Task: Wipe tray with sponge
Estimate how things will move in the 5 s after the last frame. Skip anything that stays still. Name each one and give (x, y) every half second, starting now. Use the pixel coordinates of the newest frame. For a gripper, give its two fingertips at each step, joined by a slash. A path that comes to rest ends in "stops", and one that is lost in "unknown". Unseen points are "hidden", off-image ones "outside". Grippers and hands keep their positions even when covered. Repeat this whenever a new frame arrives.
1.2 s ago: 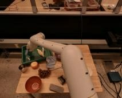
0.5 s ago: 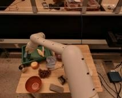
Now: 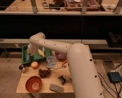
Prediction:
dark green sponge: (31, 59) (35, 57) (37, 54) (32, 53) (28, 56) (29, 58) (32, 56) (34, 53) (27, 54) (29, 54) (32, 53)
robot's right gripper: (29, 54)/(29, 53) (33, 53)/(33, 52) (35, 50)/(35, 49) (31, 48)/(30, 48) (26, 51)/(25, 50) (27, 54)/(27, 53) (33, 53)/(32, 52) (33, 50)/(32, 49) (26, 50)/(25, 50) (27, 53)/(26, 53) (31, 52)/(31, 52)

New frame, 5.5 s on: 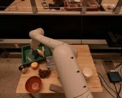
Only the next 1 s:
dark green sponge: (34, 53) (30, 55) (26, 57)
robot's right gripper: (33, 49)/(32, 48) (27, 49)/(26, 48) (26, 53)/(25, 53)

